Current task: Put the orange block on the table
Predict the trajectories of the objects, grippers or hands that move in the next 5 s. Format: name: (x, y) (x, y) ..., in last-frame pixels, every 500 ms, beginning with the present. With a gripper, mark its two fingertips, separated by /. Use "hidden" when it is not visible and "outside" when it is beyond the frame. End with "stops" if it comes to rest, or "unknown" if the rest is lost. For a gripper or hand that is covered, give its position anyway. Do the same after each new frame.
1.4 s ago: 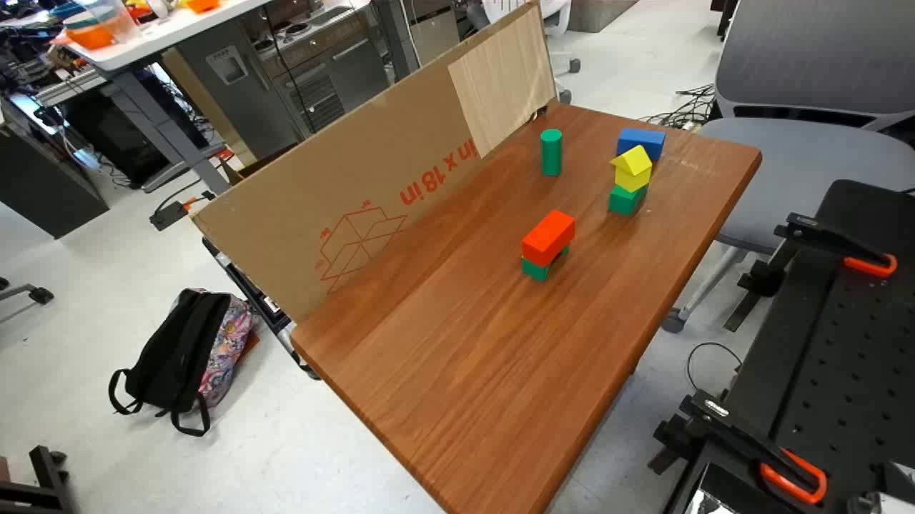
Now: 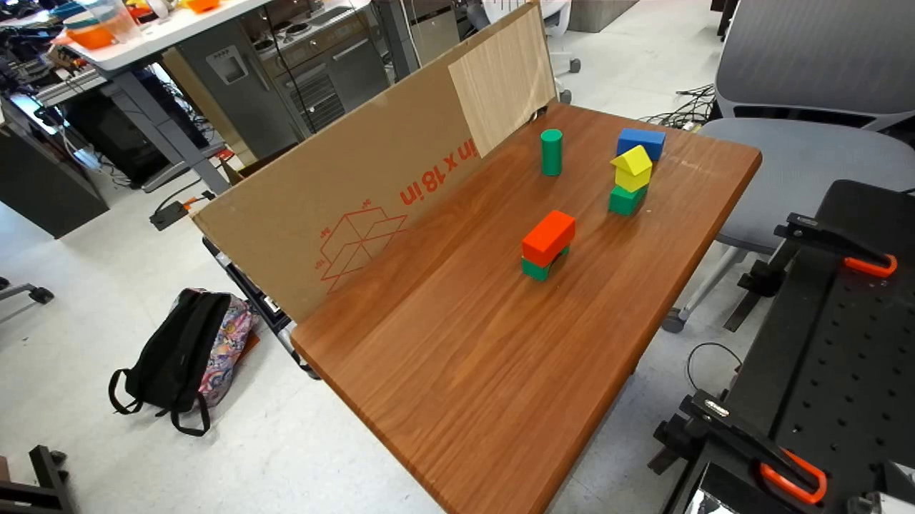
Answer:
gripper: outside outside outside outside (717, 2)/(663, 42) (661, 101)/(617, 154) (637, 158)/(592, 216) (601, 183)/(555, 239) (579, 204)/(536, 259) (589, 208)/(546, 263) (575, 232)/(547, 270)

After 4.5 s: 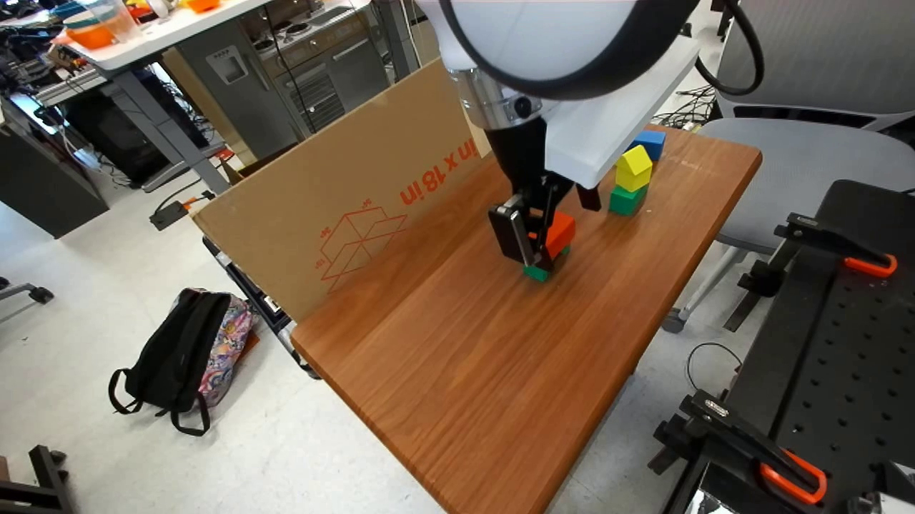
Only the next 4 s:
orange rectangular block: (549, 237) (543, 232) (525, 226) (541, 250) (559, 271) (577, 290) (595, 307) stops
gripper: (589, 209)/(547, 264) (574, 231)/(545, 270) (557, 224)/(528, 263) (573, 245)/(549, 292) (597, 268)/(581, 321) (619, 281)/(607, 334) (627, 295)/(613, 346) (620, 262)/(596, 333) (608, 124)/(569, 184)

